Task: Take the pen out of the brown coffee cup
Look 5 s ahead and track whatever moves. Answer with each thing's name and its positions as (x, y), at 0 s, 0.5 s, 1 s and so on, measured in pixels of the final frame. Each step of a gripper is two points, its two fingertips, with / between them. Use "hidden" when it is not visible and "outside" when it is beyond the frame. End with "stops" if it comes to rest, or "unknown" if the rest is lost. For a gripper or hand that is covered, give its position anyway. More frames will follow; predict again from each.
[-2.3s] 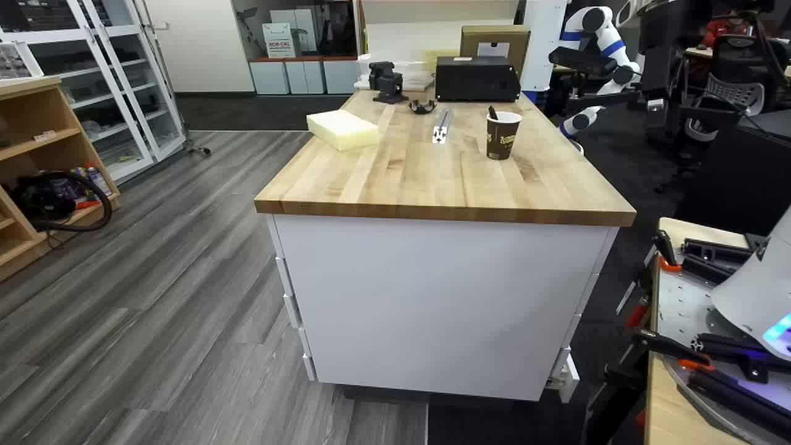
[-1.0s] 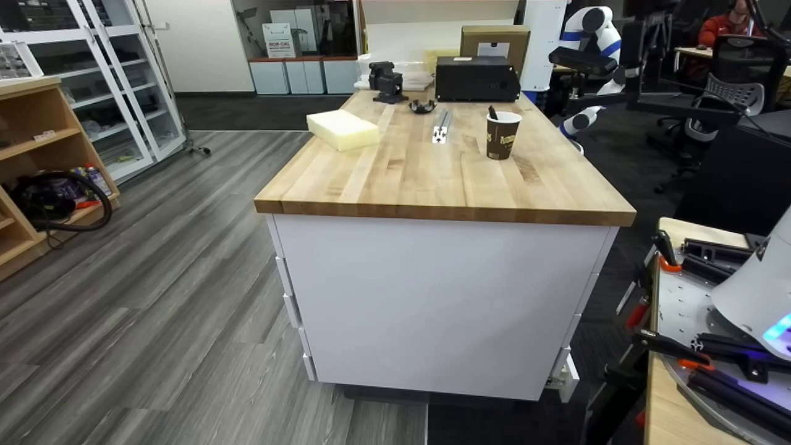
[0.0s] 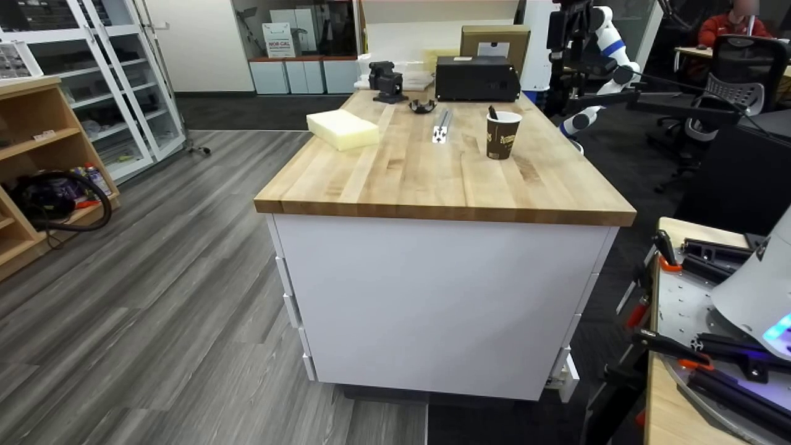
gripper: (574, 61)/(558, 72) (540, 58)/(525, 69) (528, 63)/(513, 75) (524, 66)/(509, 78) (511, 79)/(497, 92) (512, 93)/(500, 106) (509, 94)/(499, 108) (505, 99)/(495, 110) (502, 106)/(497, 112) (500, 104)/(494, 112) (496, 107)/(490, 114)

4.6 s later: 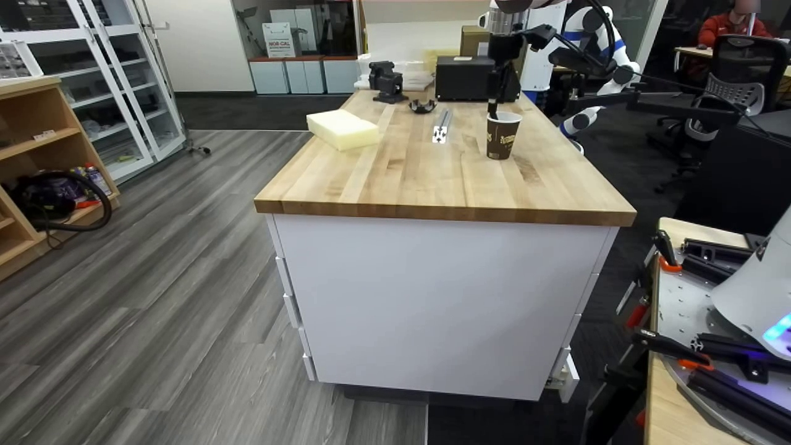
gray marker pen with black cap: (498, 130) (497, 130) (501, 126) (502, 125) (506, 121) (510, 110) (512, 98) (510, 93) (504, 103) (489, 154) (470, 204)
gripper: (500, 103)/(493, 112) (495, 108)/(490, 115) (491, 110)/(490, 111) (490, 109)/(490, 111) (492, 105)/(492, 107) (496, 98)/(495, 100) (497, 88)/(496, 90) (497, 73)/(496, 75) (484, 84)/(484, 86) (476, 126)/(476, 128) (486, 143)/(488, 154)

